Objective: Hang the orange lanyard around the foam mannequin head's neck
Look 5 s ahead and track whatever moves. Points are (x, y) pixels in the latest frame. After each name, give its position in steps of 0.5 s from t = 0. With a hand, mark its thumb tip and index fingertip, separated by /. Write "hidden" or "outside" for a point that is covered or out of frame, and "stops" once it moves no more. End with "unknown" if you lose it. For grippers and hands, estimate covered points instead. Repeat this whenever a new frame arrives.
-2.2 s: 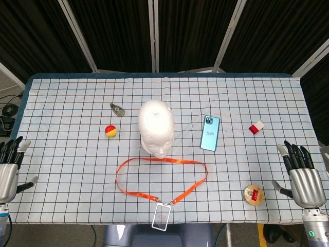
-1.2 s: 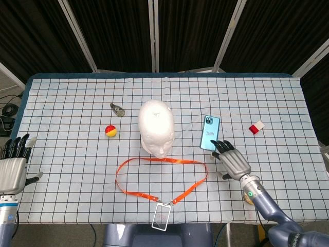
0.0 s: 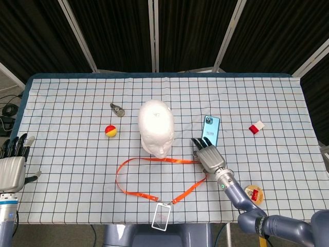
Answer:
left robot hand: (40, 172)/(34, 137) (54, 167)/(52, 138) (82, 159)/(84, 140) (118, 155)/(121, 145) (133, 159)/(136, 152) (137, 160)/(139, 154) (136, 160)/(138, 155) (134, 159)/(136, 155) (134, 159)/(135, 155) (134, 159)/(135, 156) (131, 160)/(133, 158)

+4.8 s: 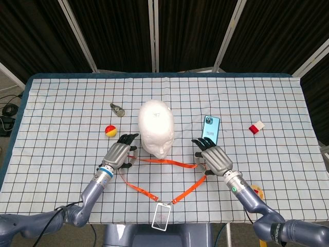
orange lanyard with badge holder: (163, 186) (161, 187) (159, 184) (159, 157) (160, 140) (163, 126) (163, 130) stops
left robot hand: (134, 159)/(135, 156) (127, 163)/(129, 160) (123, 156)/(125, 153) (116, 136)/(117, 133) (117, 120)/(119, 117) (117, 105)/(120, 100) (113, 104)/(111, 83) (109, 110)/(104, 80) (82, 124)/(75, 87) (49, 153)/(39, 115) (41, 167)/(30, 130)
right robot hand: (199, 166)/(198, 163) (197, 169)/(195, 167) (193, 163)/(191, 161) (192, 146)/(190, 143) (195, 121)/(193, 118) (201, 101)/(199, 97) (201, 102)/(202, 81) (205, 107)/(206, 78) (231, 118)/(225, 97) (237, 141)/(224, 128) (206, 161)/(192, 151)

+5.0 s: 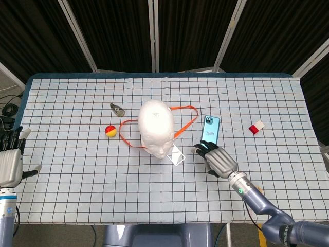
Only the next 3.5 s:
orange lanyard with badge holder: (163, 132) (163, 132) (163, 132) (163, 133) (161, 138) (158, 148) (158, 151) (158, 152)
right robot hand: (206, 161)/(192, 151) (189, 166)/(176, 159) (187, 168)/(176, 162) (187, 174)/(178, 167) (185, 188)/(174, 183) (184, 198)/(172, 196) (182, 205)/(170, 202) (203, 192)/(189, 184)

